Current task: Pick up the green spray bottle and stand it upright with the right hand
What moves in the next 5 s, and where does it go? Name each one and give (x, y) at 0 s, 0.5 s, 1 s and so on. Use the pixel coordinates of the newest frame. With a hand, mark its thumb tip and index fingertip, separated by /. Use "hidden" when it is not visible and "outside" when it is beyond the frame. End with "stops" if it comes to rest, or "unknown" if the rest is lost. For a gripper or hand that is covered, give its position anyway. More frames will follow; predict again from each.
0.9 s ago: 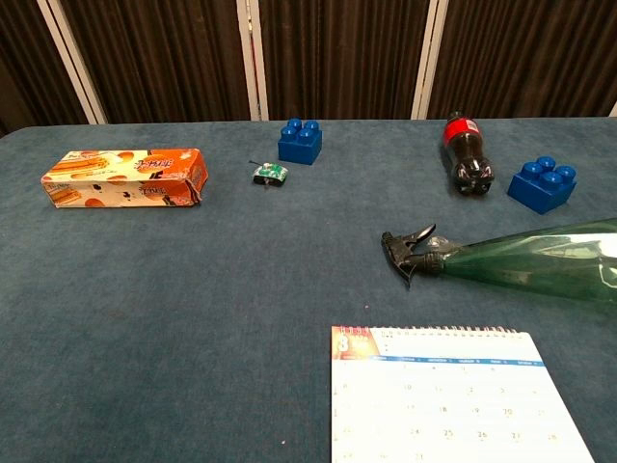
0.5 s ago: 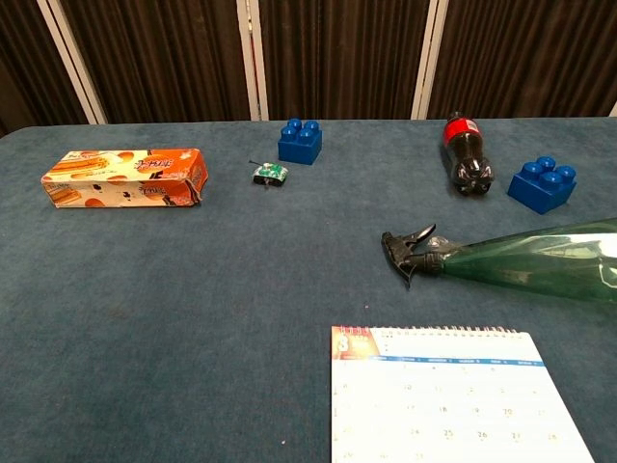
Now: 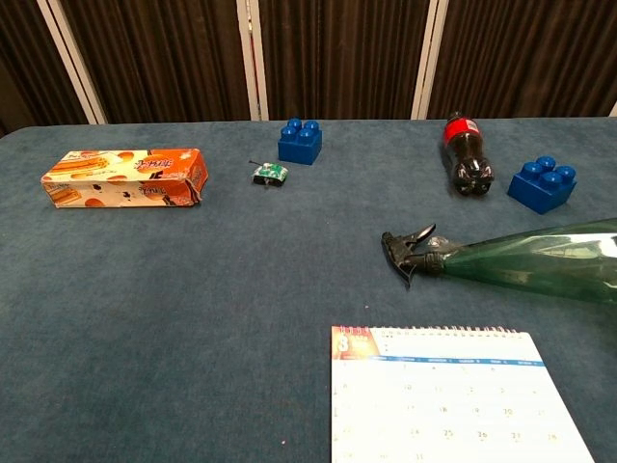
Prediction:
green spray bottle: (528, 258) (528, 258) (528, 258) (528, 258) (528, 255) (513, 233) (488, 207) (476, 150) (501, 117) (522, 136) (522, 173)
right robot hand: outside (609, 328)/(518, 220) (556, 301)/(472, 209) (557, 295)/(482, 216) (545, 294)/(481, 223) (520, 272)/(468, 204) (489, 249)/(450, 175) (461, 191)/(462, 105) (483, 134)/(492, 49) (509, 145)/(509, 61) (501, 188)/(501, 101)

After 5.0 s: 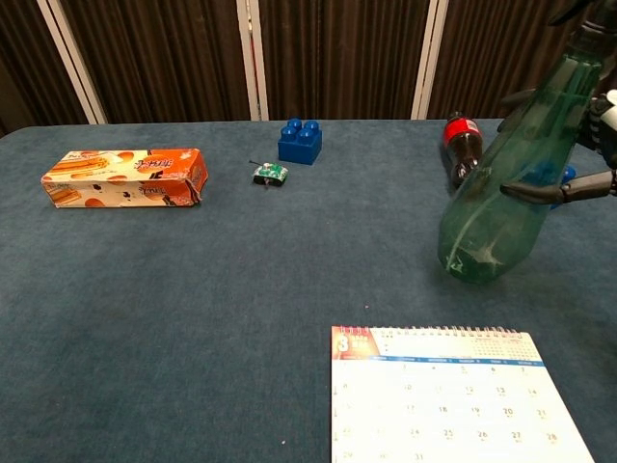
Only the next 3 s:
green spray bottle: (522, 173) (526, 185) (530, 190) (530, 191) (538, 191) (507, 176) (516, 181)
right robot hand: (501, 188)/(501, 101) (505, 205)/(504, 118) (512, 208)/(517, 107) (515, 224)/(509, 118) (535, 239)/(522, 122) (563, 214)/(550, 96) outside

